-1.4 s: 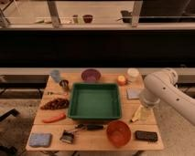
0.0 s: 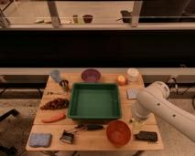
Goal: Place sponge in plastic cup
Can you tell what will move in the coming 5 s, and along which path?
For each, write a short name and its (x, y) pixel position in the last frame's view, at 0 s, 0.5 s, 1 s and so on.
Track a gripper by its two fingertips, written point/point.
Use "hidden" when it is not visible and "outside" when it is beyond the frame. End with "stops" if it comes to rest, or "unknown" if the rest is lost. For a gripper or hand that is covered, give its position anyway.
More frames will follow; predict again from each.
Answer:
robot's right gripper: (135, 129)/(129, 106) (132, 134)/(127, 112) (128, 138)/(120, 113) (105, 143)/(95, 118) (85, 146)/(76, 121) (85, 147)/(76, 122) (70, 148)/(60, 125) (46, 149)/(36, 130) (47, 146)/(39, 130) (49, 145)/(39, 127) (50, 140)/(44, 127)

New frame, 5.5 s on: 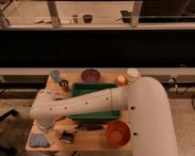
blue sponge: (40, 140) (40, 140) (40, 140) (40, 140) (40, 140) (40, 140) (40, 140) (39, 140) (38, 139) (36, 137) (37, 132)
robot's right gripper: (50, 142)/(39, 123) (48, 146)/(35, 128) (47, 143)/(35, 125) (51, 138)/(44, 119) (45, 143)/(40, 122) (42, 148)/(36, 127) (44, 150)/(37, 129) (47, 147)/(40, 131) (43, 140)/(41, 137) (40, 135)/(40, 134) (41, 131)/(40, 130)

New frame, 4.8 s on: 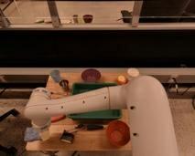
blue sponge: (36, 134) (39, 128) (43, 123) (47, 118) (51, 112) (55, 107) (58, 101) (61, 98) (63, 97) (64, 96) (66, 96)
robot's right gripper: (41, 133)/(40, 131) (42, 128)/(41, 126) (51, 112)/(50, 110) (56, 103)/(55, 102) (62, 106)/(58, 99) (63, 102)/(61, 99) (64, 99)/(63, 96) (69, 97)/(68, 95) (70, 95)/(69, 93) (71, 96)/(70, 93) (73, 95)/(72, 93)

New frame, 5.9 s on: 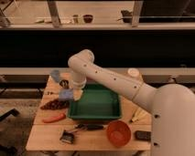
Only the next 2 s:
blue sponge: (69, 95) (69, 91) (65, 85) (60, 79) (56, 73)
robot's right gripper: (73, 94)/(72, 93) (72, 91)/(72, 90) (74, 83)/(73, 82) (65, 78)/(64, 77) (60, 73)/(59, 72)

